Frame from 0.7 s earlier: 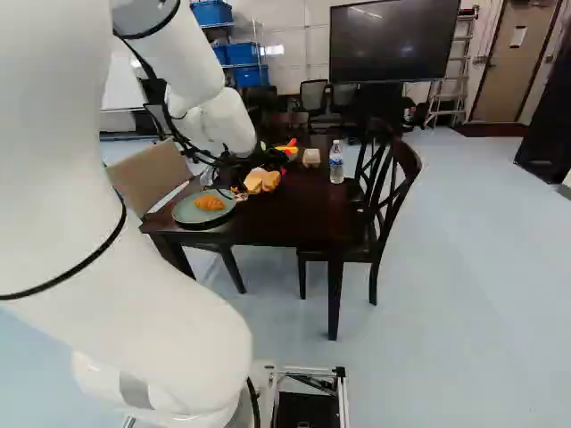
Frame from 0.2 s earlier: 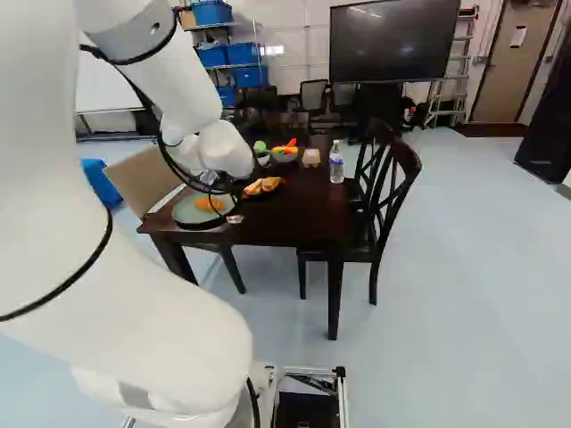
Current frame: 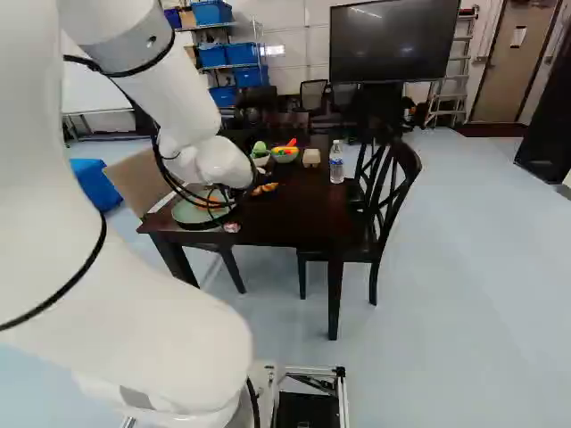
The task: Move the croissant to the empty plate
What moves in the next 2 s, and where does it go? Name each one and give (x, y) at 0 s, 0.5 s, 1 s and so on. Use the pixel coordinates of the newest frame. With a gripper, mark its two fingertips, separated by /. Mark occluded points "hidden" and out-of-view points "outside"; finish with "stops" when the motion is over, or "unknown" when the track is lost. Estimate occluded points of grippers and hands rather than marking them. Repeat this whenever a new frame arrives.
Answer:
black robot gripper: (282, 184)/(265, 173) (282, 191)/(263, 180) (283, 197)/(263, 186) (284, 203)/(264, 192) (284, 206)/(263, 195)

